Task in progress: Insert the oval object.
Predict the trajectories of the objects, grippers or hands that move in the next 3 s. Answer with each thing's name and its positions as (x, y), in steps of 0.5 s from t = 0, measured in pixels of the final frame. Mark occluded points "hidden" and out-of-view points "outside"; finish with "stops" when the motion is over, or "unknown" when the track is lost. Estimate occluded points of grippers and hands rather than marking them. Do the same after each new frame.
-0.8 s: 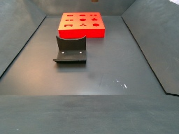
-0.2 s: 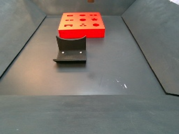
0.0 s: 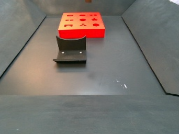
brown oval peg: (88, 1) (84, 3) (80, 4) (79, 6) (80, 7) (82, 7) (82, 8)

